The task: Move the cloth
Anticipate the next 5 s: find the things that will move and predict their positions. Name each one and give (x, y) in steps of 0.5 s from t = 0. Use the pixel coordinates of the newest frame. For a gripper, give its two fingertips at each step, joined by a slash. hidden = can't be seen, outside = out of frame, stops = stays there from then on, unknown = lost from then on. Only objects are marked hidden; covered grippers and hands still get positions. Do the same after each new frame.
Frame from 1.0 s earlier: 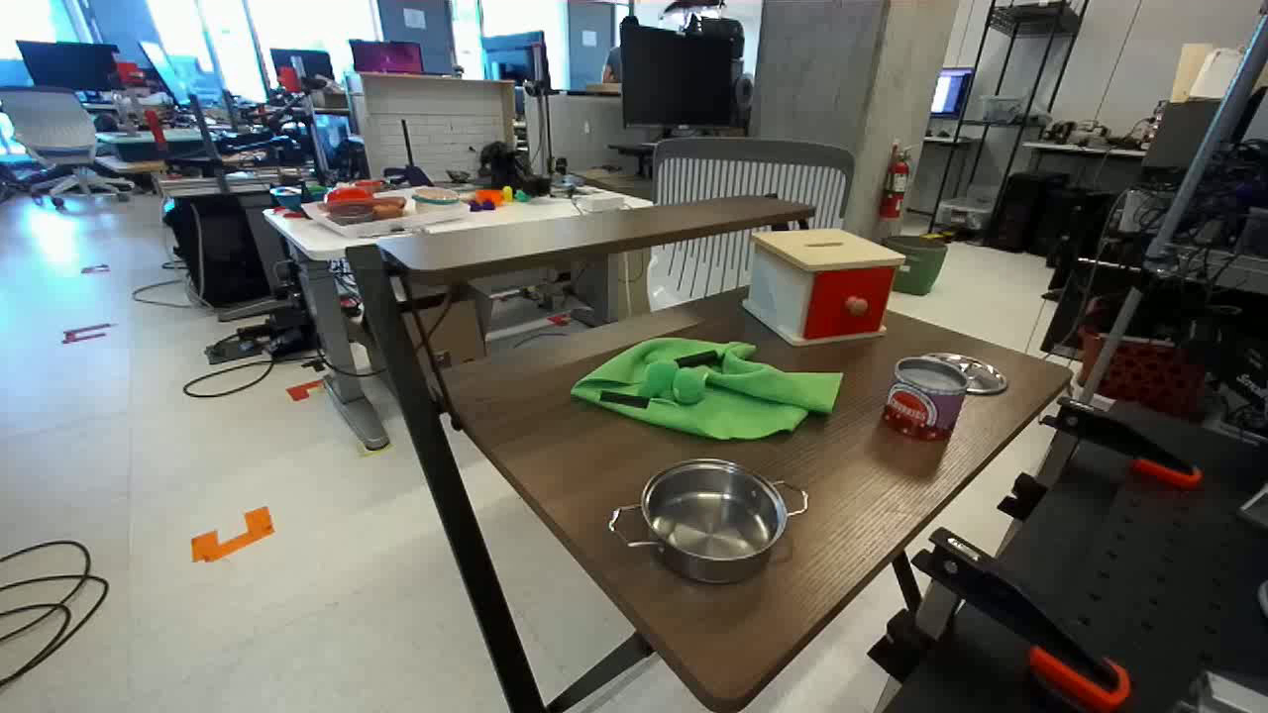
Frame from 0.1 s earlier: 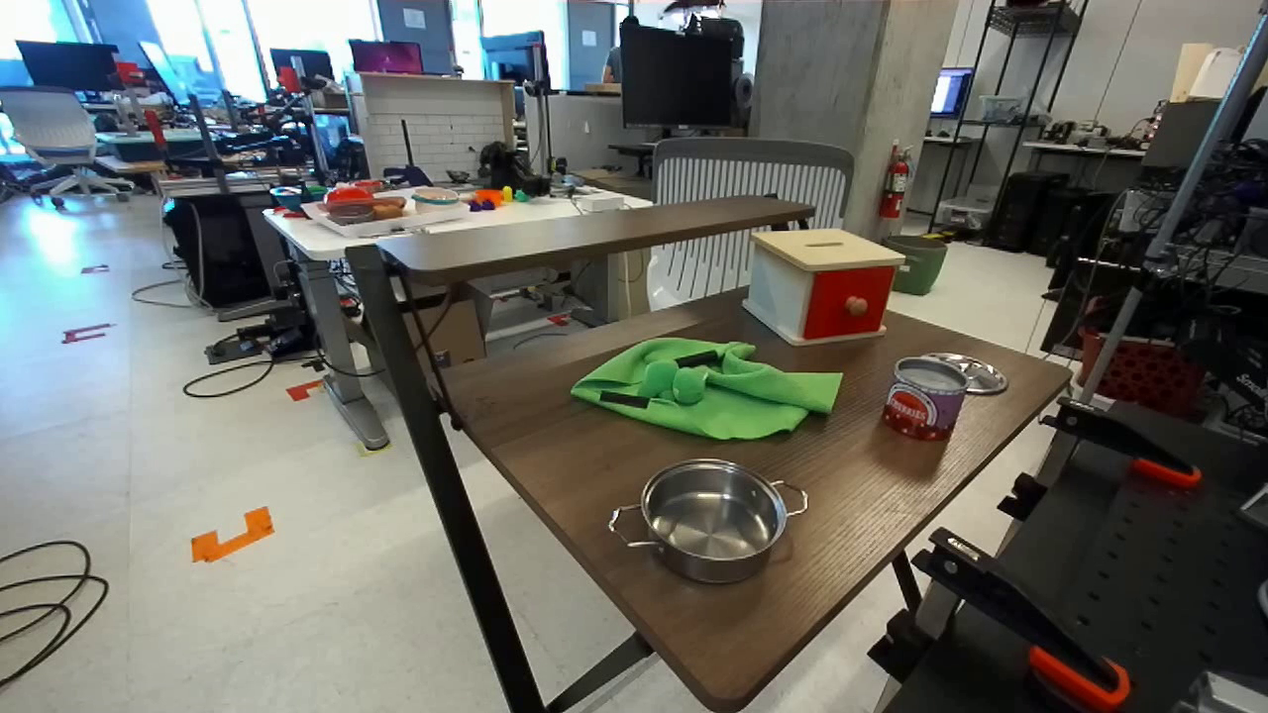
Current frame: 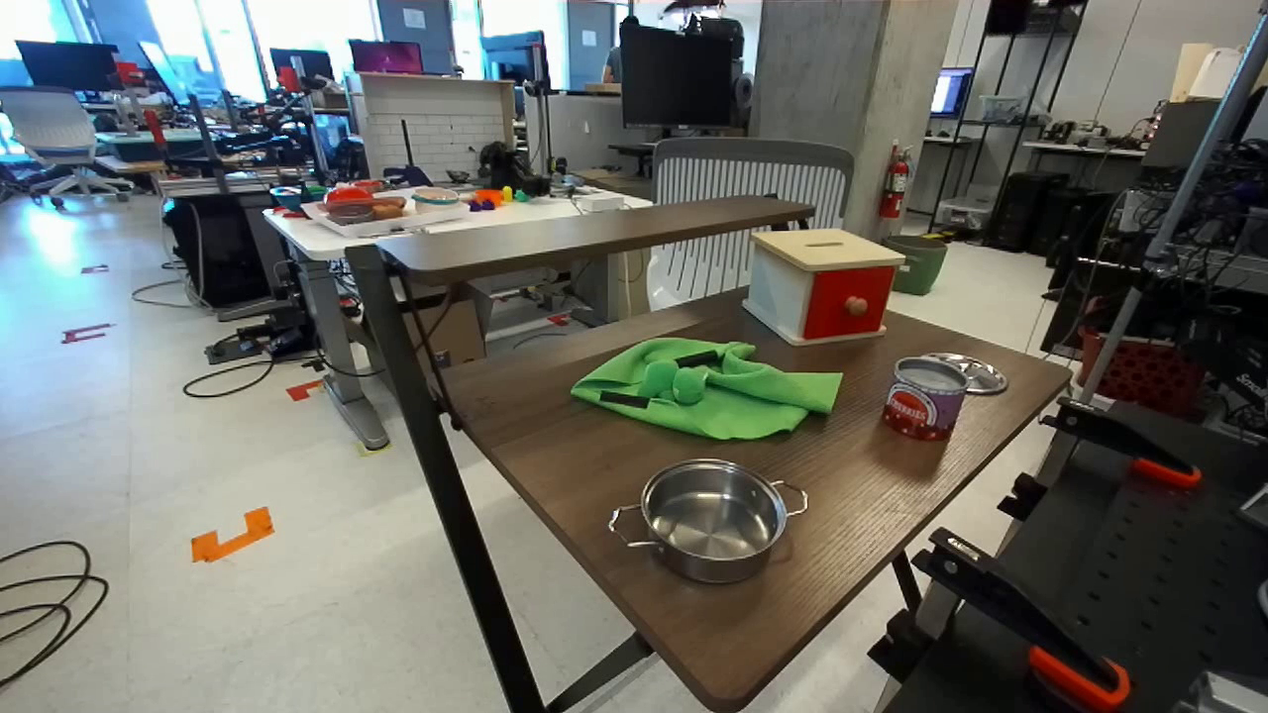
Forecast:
green cloth: (707, 390) (707, 390) (707, 390) (707, 390) (704, 389) (694, 384) (683, 379) (690, 356) (704, 292) (700, 259) (719, 289)
gripper: (1064, 8)/(1007, 37) (941, 197)/(897, 235) (896, 293)/(860, 333) (868, 334)/(845, 386) (831, 364)/(814, 409) (814, 384)/(809, 400) (804, 377)/(802, 381) (787, 289)/(785, 293) (782, 189)/(779, 192) (764, 135)/(760, 138) (800, 195)/(797, 198)

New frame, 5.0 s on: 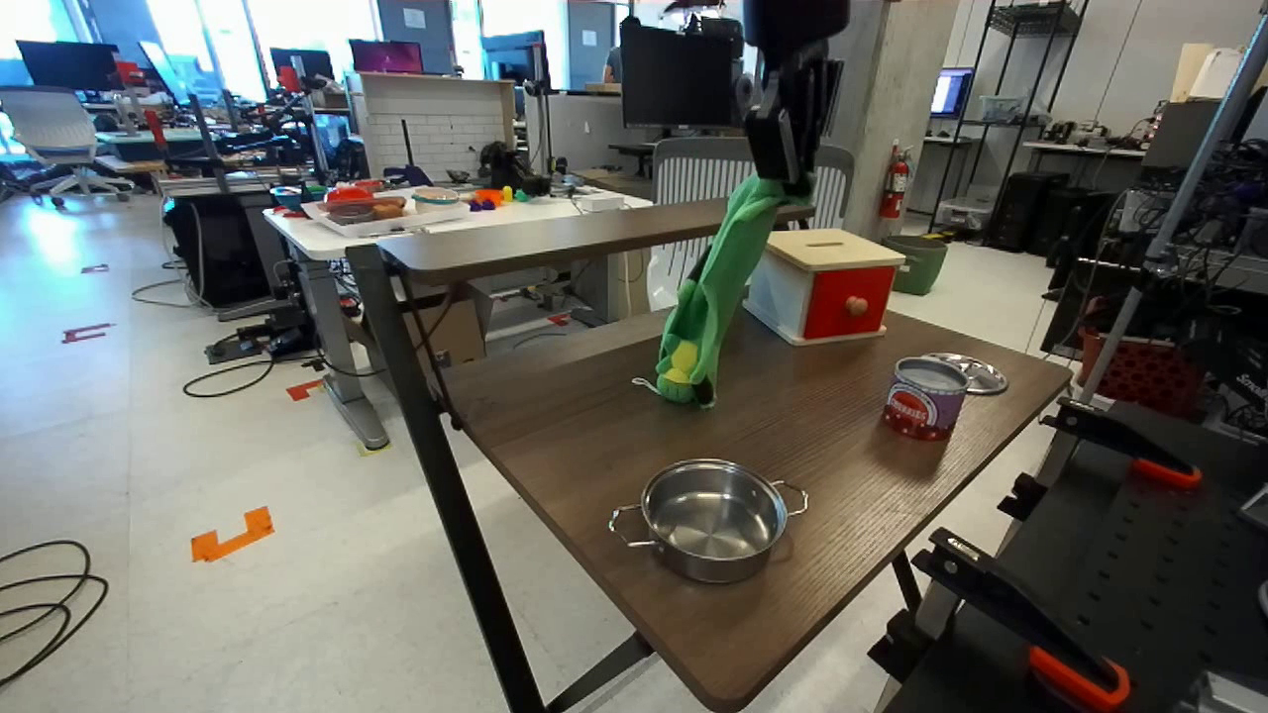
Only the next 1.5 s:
green cloth: (719, 289) (740, 326) (745, 362) (739, 370)
gripper: (800, 195)/(797, 198) (817, 247)/(814, 250) (808, 352)/(806, 356) (798, 357)/(785, 379)

